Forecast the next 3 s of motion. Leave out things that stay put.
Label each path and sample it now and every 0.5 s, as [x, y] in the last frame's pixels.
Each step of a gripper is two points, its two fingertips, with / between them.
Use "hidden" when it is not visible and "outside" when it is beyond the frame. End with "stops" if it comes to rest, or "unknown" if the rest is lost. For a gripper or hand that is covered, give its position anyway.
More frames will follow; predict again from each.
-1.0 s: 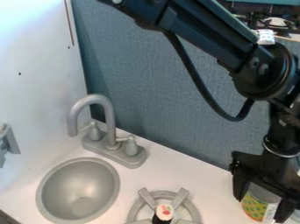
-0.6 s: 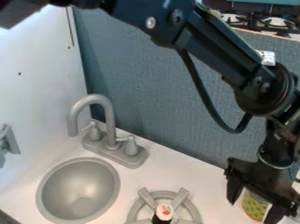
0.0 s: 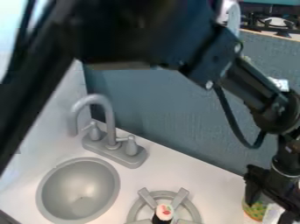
yellow and green can: [262, 201] [261, 201] [260, 200] [238, 188] [216, 176] [207, 171] [207, 170]
black robot gripper: [249, 206]/[282, 222] [255, 198]/[285, 220] [251, 193]/[280, 215] [229, 185]/[254, 206] [206, 178]/[228, 198] [195, 170]/[218, 189] [191, 163]/[220, 181]

